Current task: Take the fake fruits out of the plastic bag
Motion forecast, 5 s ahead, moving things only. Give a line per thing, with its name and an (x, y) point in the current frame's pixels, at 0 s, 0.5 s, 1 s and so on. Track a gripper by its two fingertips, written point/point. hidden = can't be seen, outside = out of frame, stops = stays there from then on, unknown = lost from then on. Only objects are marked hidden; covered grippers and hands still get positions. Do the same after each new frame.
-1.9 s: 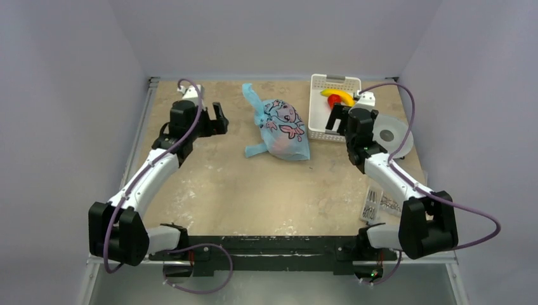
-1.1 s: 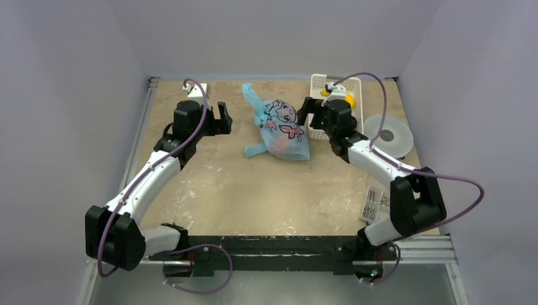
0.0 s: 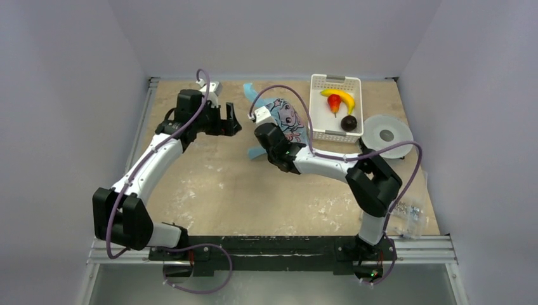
light blue plastic bag: (281, 128) (274, 135) (271, 144) (271, 146) (270, 147) (269, 143) (269, 143) (268, 144) (267, 147) (268, 147) (264, 147)
robot's left gripper: (220, 125)/(241, 127) (233, 131)/(248, 133) (240, 136)/(250, 138) (239, 138)/(249, 140) (245, 142)/(247, 142) (235, 136)/(235, 136) (234, 137)/(235, 137) (234, 137)/(235, 137) (236, 139)/(236, 139) (237, 139)/(238, 139) (227, 134)/(228, 134)
robot's right gripper: (275, 133)/(276, 132) (271, 137)/(272, 137) (263, 144)/(263, 143) (263, 146)/(263, 145) (262, 147)/(262, 146) (280, 146)/(281, 146) (284, 146)/(292, 143) (262, 143)/(281, 139) (252, 151)/(271, 158) (256, 148)/(270, 151) (266, 151)/(266, 151)

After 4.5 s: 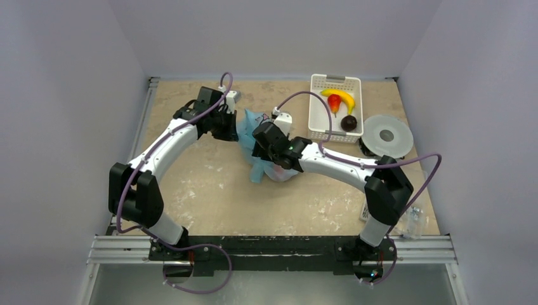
light blue plastic bag: (268, 147) (263, 147) (258, 147) (257, 149) (257, 154) (249, 150) (249, 149) (253, 149) (255, 149) (249, 150) (247, 149)
robot's left gripper: (237, 139)/(238, 139) (226, 134)/(227, 134) (213, 129)/(231, 131) (226, 133)/(244, 143) (235, 144)/(245, 154) (207, 132)/(208, 132) (216, 134)/(216, 135) (222, 137)/(222, 137) (221, 136)/(228, 140) (215, 137)/(216, 137) (213, 134)/(214, 134)
robot's right gripper: (257, 149)/(270, 151) (267, 150)/(267, 150) (267, 150)/(267, 150) (263, 154)/(263, 154) (259, 157)/(259, 157) (260, 155)/(260, 155) (258, 155)/(266, 153) (236, 164)/(256, 150) (250, 155)/(251, 154) (273, 151)/(274, 151) (266, 153)/(282, 148)

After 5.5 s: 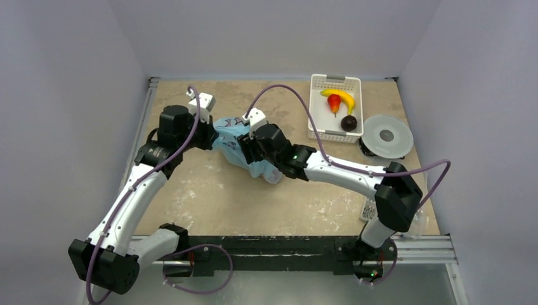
light blue plastic bag: (247, 149) (240, 137) (244, 144) (247, 166) (247, 164) (247, 164) (245, 162) (236, 152) (240, 156) stops
dark red fake grapes: hidden hidden hidden (254, 163) (253, 160) hidden (250, 156) hidden hidden (246, 149) (248, 149)
robot's left gripper: (217, 133)/(218, 134) (207, 108)/(207, 108) (201, 116)/(215, 115) (196, 163)/(213, 163) (219, 141)/(237, 161) (251, 130)/(258, 152) (254, 135)/(255, 136) (225, 119)/(226, 120) (248, 128)/(249, 128) (254, 134)/(255, 134) (255, 133)/(256, 133)
robot's right gripper: (244, 148)/(256, 140) (269, 101)/(270, 101) (276, 119)/(277, 118) (272, 143)/(276, 141) (268, 139)/(270, 137) (261, 138)/(262, 137) (261, 136)/(263, 135) (239, 100)/(240, 100) (254, 116)/(277, 113) (275, 128)/(297, 130) (256, 149)/(275, 158)

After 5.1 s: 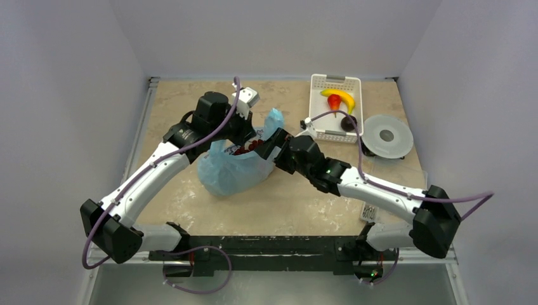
light blue plastic bag: (240, 159) (240, 159) (249, 154) (248, 155) (248, 155) (250, 155) (250, 157) (248, 158) (242, 158) stops
robot's left gripper: (256, 133)/(256, 133) (234, 122)/(235, 122) (214, 116)/(215, 117) (201, 136)/(225, 144) (226, 147)/(231, 148) (219, 178)/(220, 178) (222, 179)/(231, 184) (218, 183)/(231, 191) (198, 175)/(215, 179) (195, 167)/(216, 156) (226, 161)/(233, 154)
robot's right gripper: (255, 148)/(274, 159) (267, 160)/(268, 161) (283, 156)/(284, 156) (266, 155)/(286, 146) (261, 131)/(286, 121) (283, 98)/(284, 98) (273, 116)/(296, 112) (226, 167)/(234, 147) (231, 168)/(231, 167) (242, 187)/(242, 186) (236, 199)/(236, 198)

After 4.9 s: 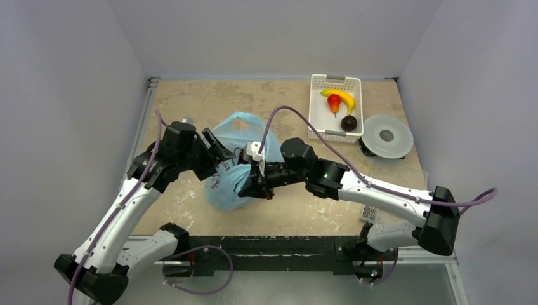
light blue plastic bag: (240, 160) (242, 162) (242, 161) (241, 160) (243, 165) (248, 174) (244, 158) (240, 158) (239, 162) (237, 162) (235, 165)
green fake lime: hidden hidden hidden hidden (231, 181) (230, 181) (229, 170) (223, 169) (222, 171) stops
dark red fake grapes: (245, 158) (246, 161) (245, 161) (244, 161) (242, 163) (242, 165) (236, 148) (231, 152) stops
orange fake mango: hidden (262, 173) (262, 174) (262, 174) hidden (258, 177) (249, 152) (250, 147) hidden hidden hidden
robot's left gripper: (220, 168)/(234, 155) (233, 131)/(233, 131) (232, 144)/(233, 145) (216, 169)/(230, 169) (221, 184)/(222, 184) (218, 192)/(219, 192) (214, 187)/(215, 186) (209, 190)/(210, 190) (197, 199)/(197, 198) (182, 198)/(204, 185) (193, 166)/(212, 167)
robot's right gripper: (238, 195)/(238, 194) (222, 218)/(222, 217) (224, 233)/(231, 209) (241, 208)/(254, 188) (252, 184)/(257, 182) (263, 190)/(270, 188) (253, 152)/(264, 149) (222, 176)/(228, 173) (227, 192)/(233, 188) (228, 166)/(240, 161) (223, 171)/(238, 165)

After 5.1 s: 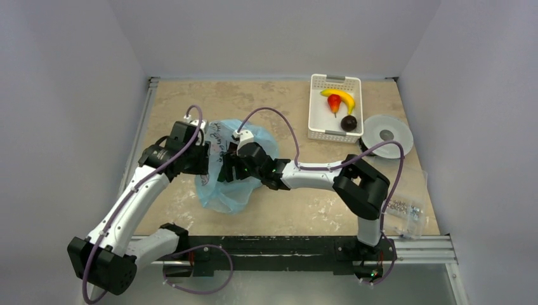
green fake lime: (224, 174) (218, 172) (220, 172) hidden (265, 152) hidden hidden hidden (329, 124) stops
robot's left gripper: (195, 167)/(207, 168) (194, 168)/(195, 168) (199, 168)/(199, 168) (199, 167)/(200, 168) (200, 167)/(201, 168) (204, 168)/(205, 169) (207, 169)/(207, 170) (208, 170)/(209, 170) (212, 172)/(212, 172) (210, 168)/(211, 169) (214, 171)/(215, 171)
robot's right gripper: (222, 172)/(238, 165) (216, 172)/(235, 165) (218, 171)/(231, 166) (227, 158)/(241, 152) (270, 146)/(286, 140) (313, 104)/(328, 108) (314, 121)/(333, 123) (300, 119)/(323, 120) (255, 171)/(270, 162) (230, 173)/(238, 169) (233, 157)/(244, 156)

